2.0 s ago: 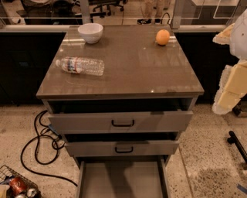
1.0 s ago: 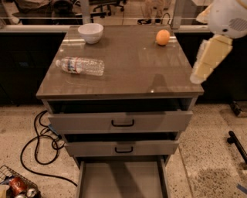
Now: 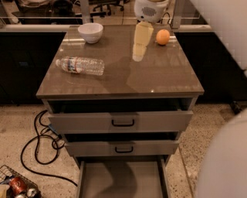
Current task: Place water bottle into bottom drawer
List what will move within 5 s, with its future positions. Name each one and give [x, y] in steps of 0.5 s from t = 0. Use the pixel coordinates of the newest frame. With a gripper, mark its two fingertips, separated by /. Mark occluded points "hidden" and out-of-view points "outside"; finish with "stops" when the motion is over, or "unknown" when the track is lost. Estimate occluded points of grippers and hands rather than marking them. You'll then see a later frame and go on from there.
robot gripper with yellow fingers: [137, 59]/[145, 12] [122, 59]/[130, 14] [106, 60]/[115, 17] [93, 61]/[102, 21] [83, 67]/[94, 30] [76, 73]/[88, 41] [73, 77]/[87, 49] [73, 75]/[85, 53] [76, 71]/[82, 56] stops

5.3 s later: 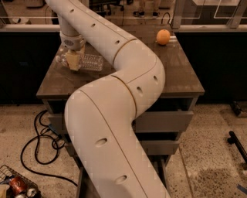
clear plastic water bottle: [80, 62] [88, 58] [96, 54] [105, 55] [113, 79] [116, 105] [116, 124] [118, 135] [122, 144] [125, 152] [129, 161]
robot gripper with yellow fingers: [75, 70]/[81, 56] [81, 66]/[87, 52] [87, 62]/[94, 49] [95, 63]/[102, 50] [102, 85]/[111, 71] [104, 109]/[115, 94] [104, 127]/[115, 113] [108, 139]/[118, 123] [112, 148]/[121, 132] [116, 157]/[125, 140] [120, 166]/[129, 149]

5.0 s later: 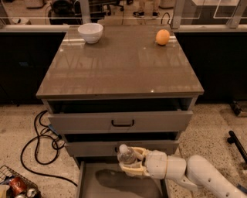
clear plastic water bottle: [129, 161] [129, 171] [128, 174] [127, 171] [125, 167] [122, 171] [117, 176] [111, 180] [109, 183] [108, 183] [108, 181]
robot gripper with yellow fingers: [120, 166]/[129, 149] [121, 176]/[129, 160] [121, 178]/[129, 163] [120, 176]/[128, 161] [120, 171]/[126, 157] [116, 175]/[123, 161] [111, 179]/[118, 166] [106, 184]/[113, 171] [104, 187]/[111, 174] [103, 187]/[110, 174] [103, 185]/[110, 171]

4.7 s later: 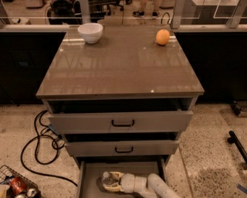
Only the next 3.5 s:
clear plastic water bottle: [108, 183] [107, 180] [107, 179] [106, 181] [105, 182] [104, 182] stops
robot gripper with yellow fingers: [103, 187]/[110, 173] [103, 184]/[109, 171] [102, 183]/[108, 170] [101, 185]/[107, 172] [100, 186]/[107, 174] [100, 187]/[106, 174] [99, 186]/[105, 172] [98, 187]/[105, 172]

